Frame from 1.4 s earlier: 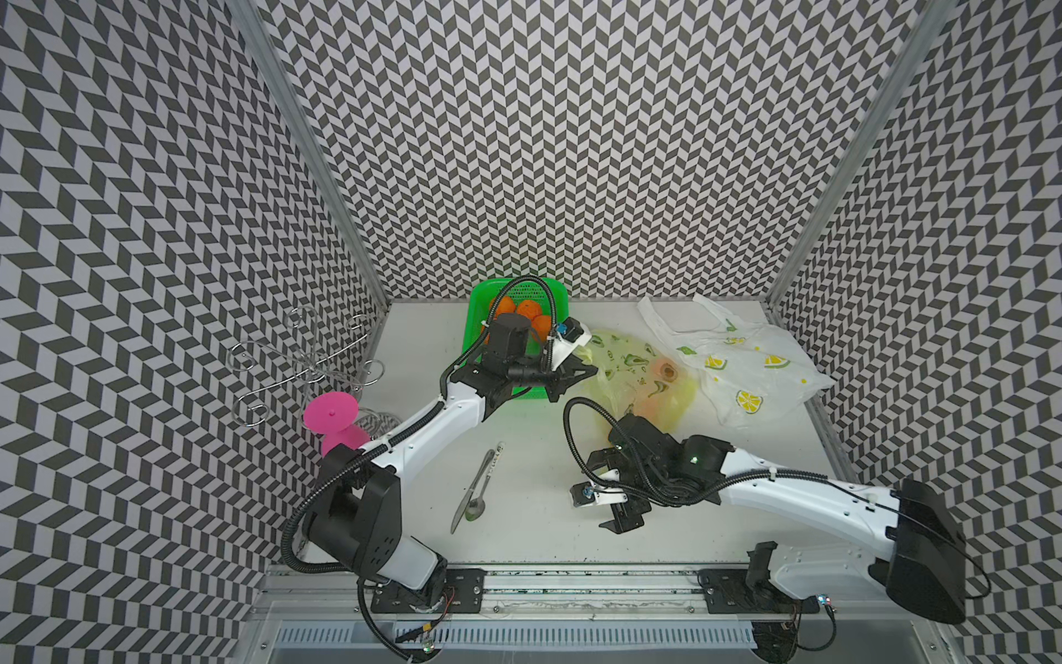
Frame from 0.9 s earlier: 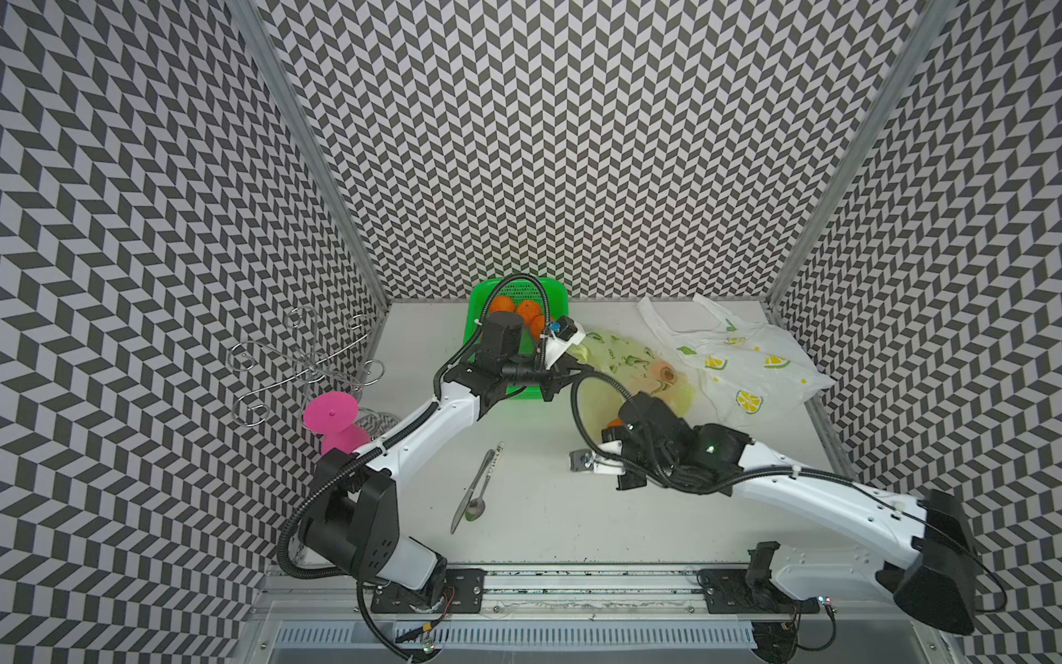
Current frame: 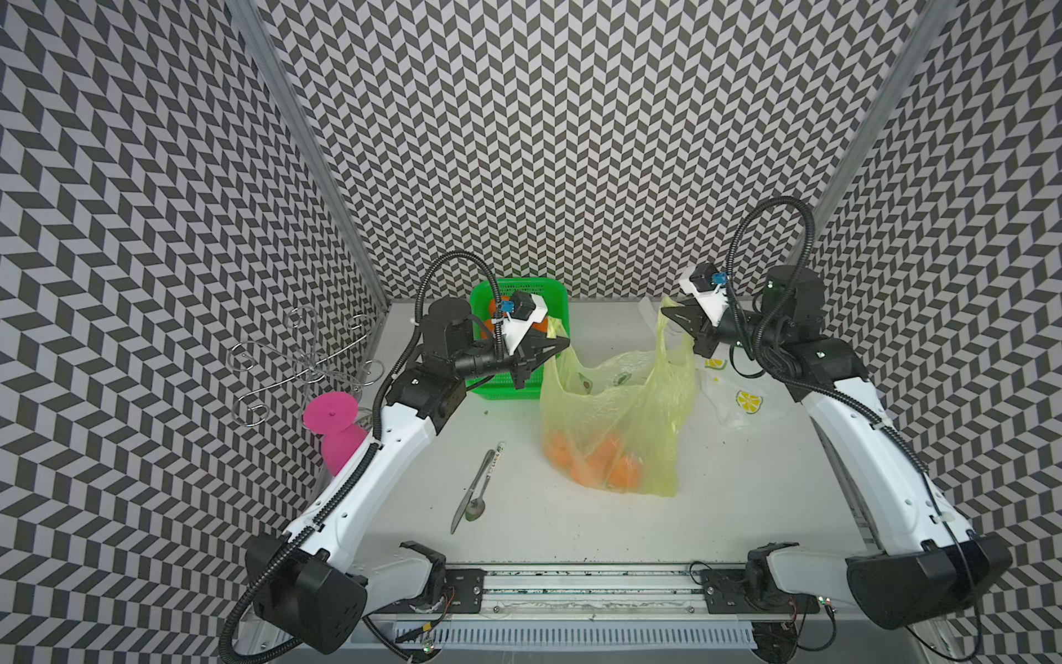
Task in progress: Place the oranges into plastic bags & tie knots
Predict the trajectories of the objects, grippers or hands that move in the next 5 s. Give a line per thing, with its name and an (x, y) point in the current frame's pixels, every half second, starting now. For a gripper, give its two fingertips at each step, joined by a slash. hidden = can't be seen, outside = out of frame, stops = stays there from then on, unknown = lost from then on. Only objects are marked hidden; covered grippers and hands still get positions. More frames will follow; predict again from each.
robot's left gripper: (568, 342)/(569, 342) (572, 342)/(573, 342) (569, 343)/(569, 344) (568, 343)/(569, 343) (568, 342)/(569, 343) (568, 347)/(569, 348) (568, 347)/(568, 347) (567, 346)/(568, 346) (550, 339)/(564, 366) (523, 341)/(541, 380) (555, 355)/(570, 395)
robot's right gripper: (663, 309)/(663, 309) (655, 321)/(671, 300) (651, 376)/(675, 334) (650, 378)/(675, 335) (667, 387)/(693, 343) (652, 414)/(671, 368) (637, 411)/(654, 366) (643, 369)/(650, 358) (654, 352)/(654, 351) (649, 353)/(649, 352) (648, 359)/(648, 358)

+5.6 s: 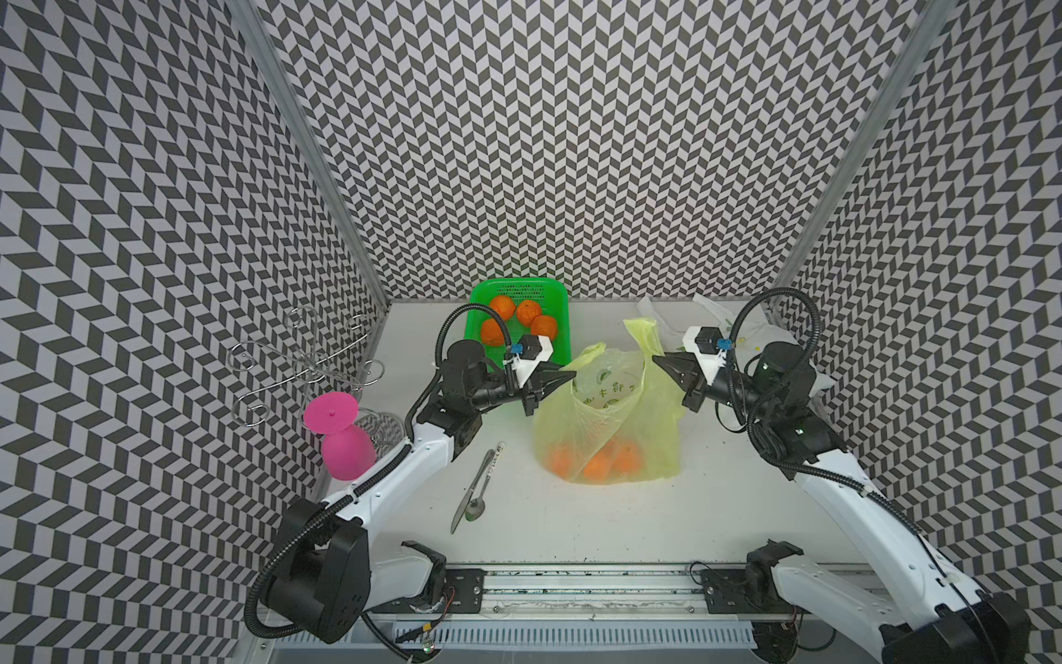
robot's left gripper: (574, 370)/(575, 373) (575, 358)/(575, 359) (581, 365)/(581, 366) (578, 367)/(581, 381) (583, 358)/(587, 386) (588, 360)/(592, 394) (590, 363)/(594, 387) (594, 366)/(597, 385) (594, 372)/(595, 373) stops
robot's right gripper: (654, 357)/(654, 356) (654, 353)/(654, 353) (622, 378)/(622, 378) (622, 378)/(622, 377) (619, 380)/(619, 380) (617, 382)/(617, 382) (618, 380)/(618, 380) (614, 383)/(614, 383) (617, 393)/(624, 370) (599, 382)/(611, 354) (617, 353)/(627, 341)

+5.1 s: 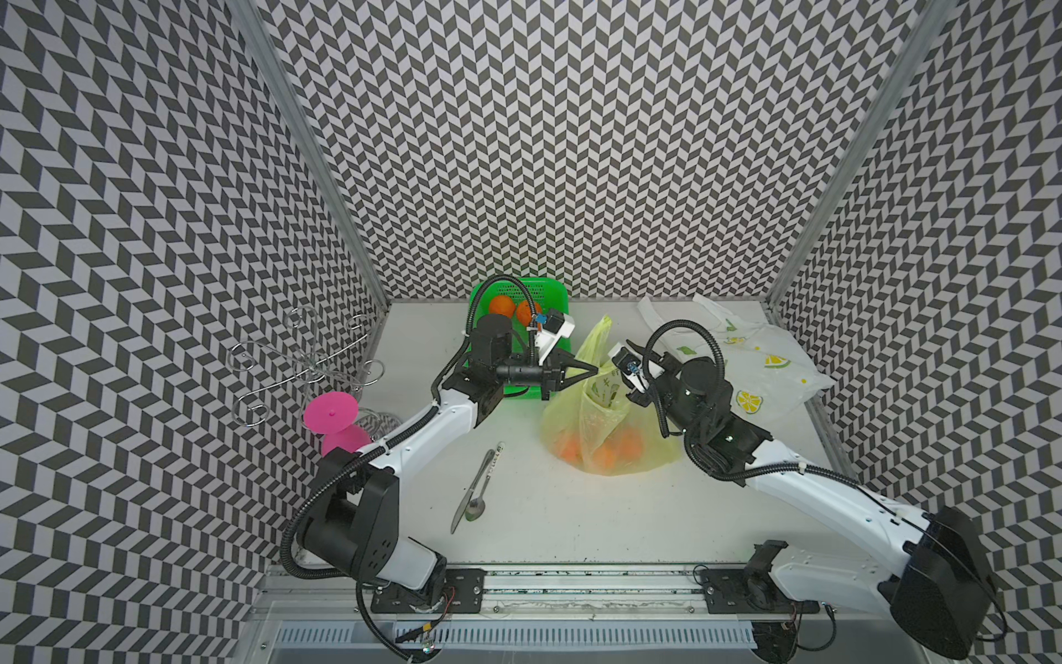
robot's right gripper: (618, 353)/(628, 342) (601, 372)/(620, 333) (609, 352)/(624, 311) (586, 349)/(590, 327) (588, 341)/(588, 341) (591, 346)/(591, 346) (599, 351)/(599, 351) (606, 387)/(607, 383) (603, 378)/(604, 377) stops

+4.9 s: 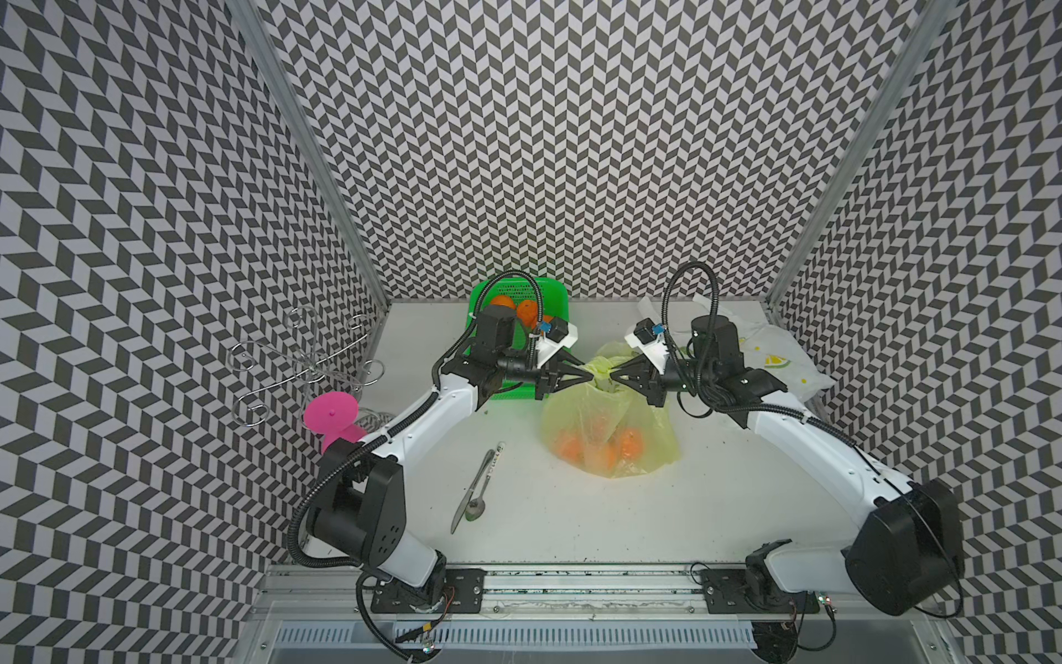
robot's right gripper: (611, 375)/(612, 372) (609, 375)/(609, 374) (608, 376)/(609, 375) (607, 378)/(610, 372) (623, 366)/(635, 329) (607, 388)/(612, 360) (607, 396)/(611, 369) (607, 390)/(612, 372) (616, 366)/(616, 366) (615, 357)/(615, 356) (612, 347)/(612, 347)

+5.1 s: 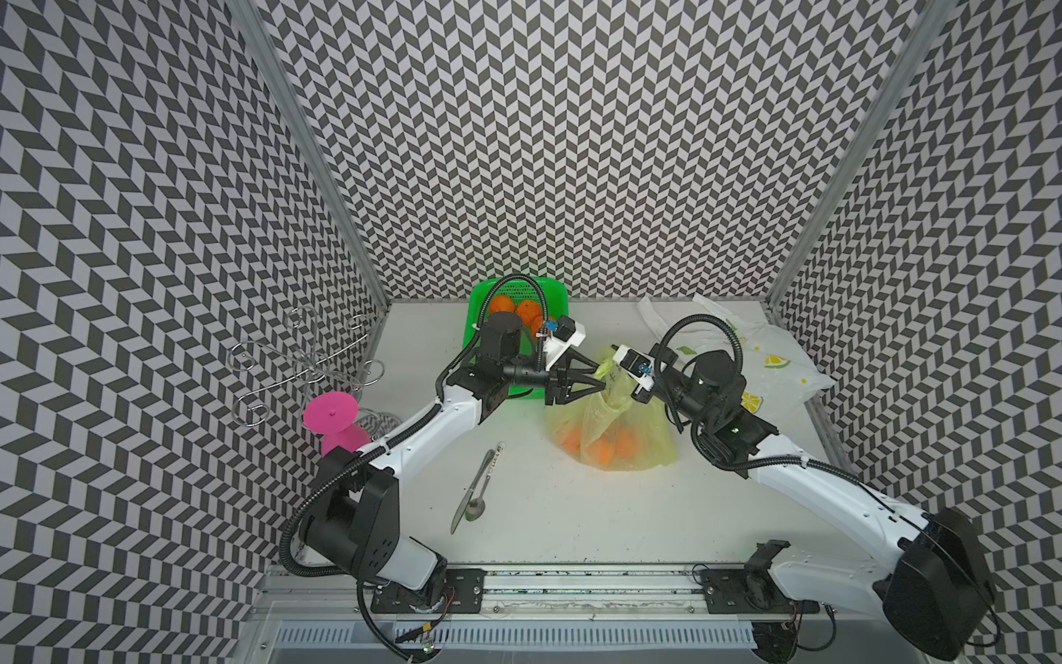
robot's left gripper: (602, 370)/(605, 386) (618, 392)/(618, 411) (615, 394)/(615, 421) (588, 373)/(590, 393) (602, 376)/(604, 396) (602, 378)/(603, 399) (604, 383)/(604, 393) (603, 386)/(603, 387) (596, 377)/(597, 378) stops
robot's right gripper: (611, 348)/(611, 348) (601, 363)/(601, 363) (605, 380)/(605, 380) (605, 386)/(605, 385) (604, 385)/(604, 384) (603, 381)/(603, 381) (603, 381)/(603, 381) (603, 380)/(604, 373) (625, 378)/(638, 343) (621, 436)/(626, 398) (594, 430)/(601, 395)

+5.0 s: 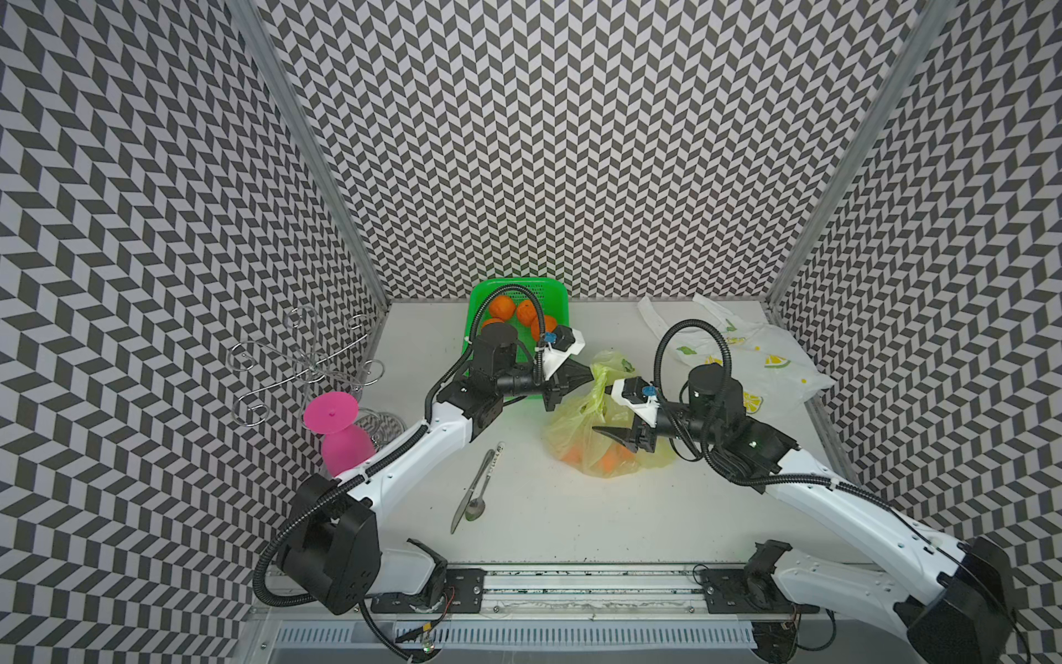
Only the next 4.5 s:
yellow plastic bag of oranges: (607, 422) (607, 422) (603, 418) (602, 420) (603, 423) (607, 423) (624, 383) (640, 342) (618, 320) (614, 315)
robot's left gripper: (598, 374)/(599, 375) (598, 373)/(599, 374) (588, 365)/(589, 366) (551, 349)/(551, 350) (543, 354)/(544, 354) (545, 342)/(560, 364) (527, 336)/(551, 368) (524, 341)/(549, 372) stops
robot's right gripper: (593, 428)/(601, 393) (596, 406)/(600, 396) (625, 402)/(625, 402) (672, 436)/(672, 435) (677, 438)/(677, 438) (656, 427)/(669, 388) (608, 416)/(614, 391) (631, 322)/(639, 314) (636, 313)/(662, 293) (685, 332)/(716, 318)

